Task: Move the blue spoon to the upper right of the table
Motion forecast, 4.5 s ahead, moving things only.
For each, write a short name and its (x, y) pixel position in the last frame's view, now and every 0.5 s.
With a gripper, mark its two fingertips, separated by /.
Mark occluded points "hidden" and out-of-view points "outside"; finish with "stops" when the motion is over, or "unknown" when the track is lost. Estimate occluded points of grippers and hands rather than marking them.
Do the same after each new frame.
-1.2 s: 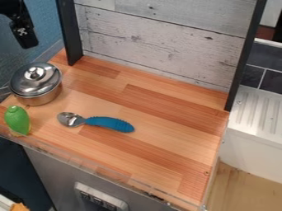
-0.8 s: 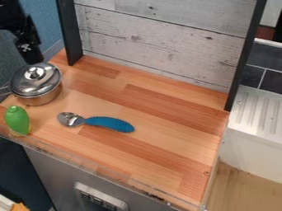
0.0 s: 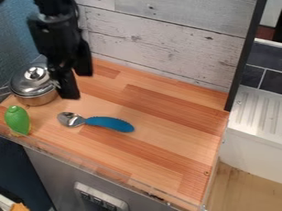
spoon with blue handle: (97, 122) (97, 122) (97, 122) (97, 116) (97, 109) (97, 103) (125, 94) (160, 85) (174, 91) (174, 96)
black robot gripper: (71, 97)/(85, 74) (87, 123)/(104, 101) (94, 133)/(110, 113) (97, 126)/(110, 109) (100, 119)/(110, 105) (103, 112)/(110, 100) (132, 103)/(137, 93) (167, 93)/(172, 84) (181, 99)/(186, 90) (181, 105)/(185, 95)

